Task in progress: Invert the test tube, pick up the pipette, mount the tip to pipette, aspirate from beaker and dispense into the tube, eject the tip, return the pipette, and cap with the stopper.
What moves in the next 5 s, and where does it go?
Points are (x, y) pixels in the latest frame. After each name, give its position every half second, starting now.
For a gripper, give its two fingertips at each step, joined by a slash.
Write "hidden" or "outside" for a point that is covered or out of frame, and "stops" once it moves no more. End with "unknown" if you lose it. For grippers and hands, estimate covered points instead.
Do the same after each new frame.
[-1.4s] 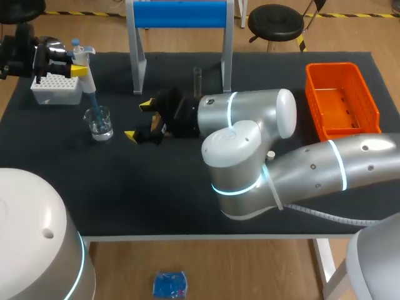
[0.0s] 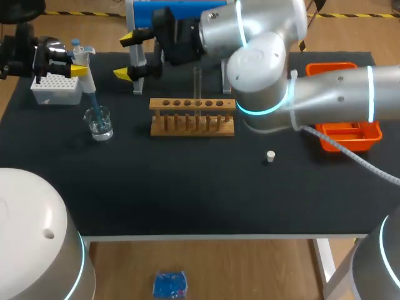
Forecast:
robot's right gripper: (113, 73)/(117, 45) (96, 58)/(99, 32) (95, 44)/(96, 36) (86, 36)/(86, 36) (73, 36)/(73, 36) (69, 36)/(69, 36) (70, 37)/(70, 37) (68, 41)/(68, 41) (69, 41)/(69, 41) (72, 43)/(72, 43) (74, 48)/(74, 47)

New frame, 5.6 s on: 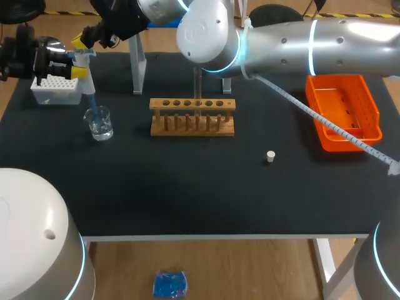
white and blue pipette: (84, 70) (83, 67) (83, 67) (83, 67) (83, 67) (83, 67) (83, 67) (83, 67) (83, 67) (82, 65) (80, 57)
blue pipette tip: (94, 109) (94, 108) (94, 108) (94, 108) (94, 108) (94, 108) (94, 108) (94, 108) (94, 108) (94, 106) (93, 101)
robot's left gripper: (88, 64)/(87, 70) (88, 62)/(87, 69) (88, 62)/(87, 69) (88, 62)/(87, 69) (88, 62)/(87, 69) (88, 62)/(87, 69) (88, 62)/(87, 69) (88, 62)/(87, 69) (88, 62)/(87, 69) (88, 62)/(87, 69) (83, 51)/(82, 58)
robot's right gripper: (73, 46)/(73, 46) (83, 38)/(89, 24) (115, 39)/(124, 16) (161, 47)/(168, 23) (215, 55)/(223, 32) (244, 71)/(249, 50) (239, 87)/(242, 66) (231, 93)/(233, 73) stops

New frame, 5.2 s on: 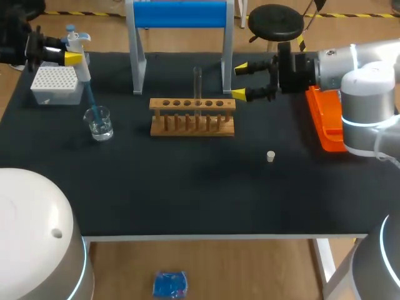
white and blue pipette: (78, 53) (78, 38) (77, 35) (77, 31) (80, 23) (103, 6) (140, 2) (170, 1) (186, 1) (194, 2) (196, 3)
blue pipette tip: (92, 99) (91, 88) (90, 85) (89, 83) (92, 77) (115, 59) (147, 41) (173, 31) (188, 31) (197, 36) (199, 40)
robot's left gripper: (82, 49)/(82, 55) (83, 34)/(83, 40) (81, 23)/(81, 30) (81, 24)/(81, 30) (83, 21)/(83, 27) outside outside outside outside outside outside

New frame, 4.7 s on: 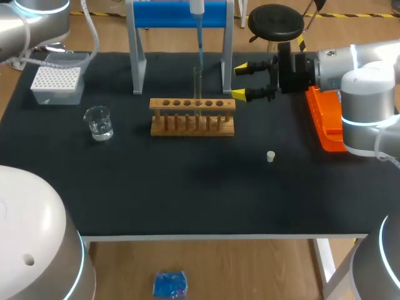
blue pipette tip: (200, 39) (199, 41) (197, 43) (195, 41) (193, 37) (195, 38) (196, 43) (195, 44) (195, 45) stops

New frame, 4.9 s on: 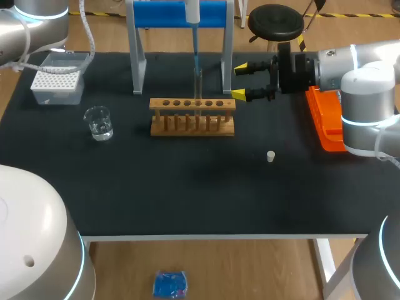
blue pipette tip: (196, 47) (196, 47) (196, 47) (196, 48) (197, 49) (198, 50) (196, 51) (194, 52) (197, 53) stops
robot's left gripper: outside outside outside outside outside outside outside outside outside outside outside/(201, 0)

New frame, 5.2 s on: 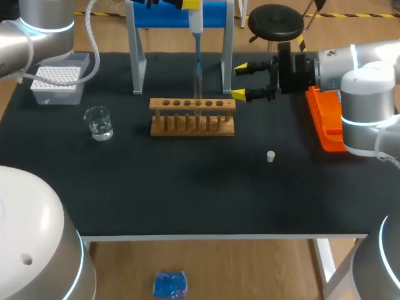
blue pipette tip: (198, 56) (197, 57) (197, 57) (197, 60) (197, 63) stops
robot's left gripper: outside/(200, 1) outside/(201, 3) outside/(201, 4) (202, 2)/(201, 7) (202, 5)/(200, 11) (202, 8)/(201, 13) stops
robot's right gripper: (230, 93)/(232, 73) (230, 93)/(232, 73) (230, 93)/(232, 73) (230, 93)/(232, 73) (230, 93)/(232, 73) (230, 93)/(232, 73) (230, 93)/(232, 73) (230, 93)/(232, 73) (234, 81)/(237, 60) (243, 40)/(251, 22) (228, 1)/outside

